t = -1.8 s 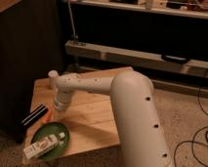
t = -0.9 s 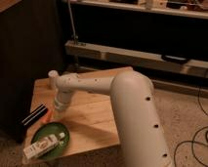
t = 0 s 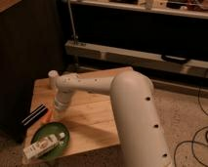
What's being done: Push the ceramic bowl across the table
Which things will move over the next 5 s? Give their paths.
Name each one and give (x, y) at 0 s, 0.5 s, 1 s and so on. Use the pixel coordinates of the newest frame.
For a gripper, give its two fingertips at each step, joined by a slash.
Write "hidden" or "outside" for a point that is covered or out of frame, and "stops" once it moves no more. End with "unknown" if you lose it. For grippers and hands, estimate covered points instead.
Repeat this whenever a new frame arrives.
robot's right gripper: (55, 119)/(57, 118) (53, 115)/(55, 114) (46, 110)/(48, 108) (47, 112)/(49, 110) (54, 122)/(56, 120) (57, 125)/(58, 124) (51, 130)/(53, 128) (41, 140)/(43, 138) stops

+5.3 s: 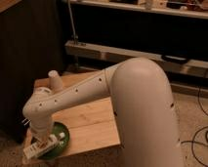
white drink carton: (43, 147) (43, 147) (43, 147) (43, 147) (43, 147) (43, 147) (43, 147) (43, 147) (44, 149) (44, 151) (44, 150)
robot's right gripper: (41, 141)/(43, 138) (41, 141)/(43, 138) (41, 141)/(43, 138) (41, 141)/(43, 138) (41, 141)/(43, 138) (41, 141)/(43, 138) (41, 141)/(43, 138) (41, 137)/(43, 135) (42, 132)/(44, 129) (50, 135)/(52, 133) (55, 130)/(57, 128)

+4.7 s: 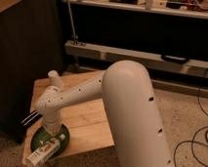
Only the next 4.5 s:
green ceramic bowl: (50, 141) (51, 141) (53, 138) (61, 131) (68, 129) (76, 129) (84, 128) (92, 129) (99, 131) (106, 133)
white drink carton: (44, 152) (43, 149) (46, 145) (54, 137) (59, 133) (67, 131) (76, 129) (84, 128) (94, 125) (103, 123)
robot's right gripper: (52, 134)/(54, 132) (55, 128)/(57, 127) (60, 128)/(62, 126) (71, 123)/(73, 122) (78, 125)/(80, 124) (89, 127)/(91, 125) (99, 131)/(100, 129) (102, 130)/(104, 129) (110, 136)/(112, 135) (114, 140)/(116, 138)

